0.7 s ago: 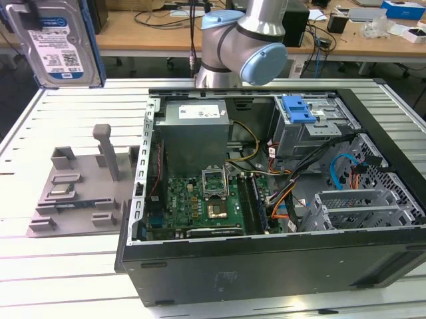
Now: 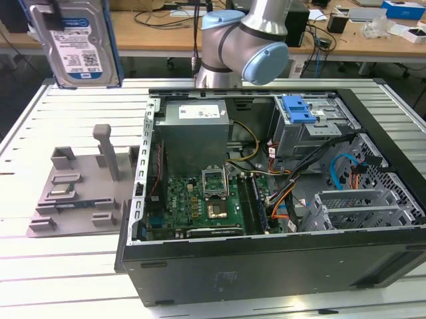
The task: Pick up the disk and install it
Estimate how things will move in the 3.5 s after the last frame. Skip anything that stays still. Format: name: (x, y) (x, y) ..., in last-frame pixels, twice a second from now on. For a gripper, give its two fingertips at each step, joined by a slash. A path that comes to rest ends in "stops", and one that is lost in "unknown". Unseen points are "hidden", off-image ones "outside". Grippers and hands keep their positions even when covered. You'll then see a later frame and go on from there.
hard disk in blue caddy: (75, 37) (104, 38) (128, 38) (144, 38) (161, 38) (177, 39) (197, 39) (214, 39)
gripper: (67, 22)/(62, 29) (89, 22)/(86, 30) (118, 23)/(116, 31) (135, 24)/(134, 31) (152, 24)/(152, 32) (170, 25)/(170, 32) (189, 25)/(190, 33) (208, 26)/(210, 33)

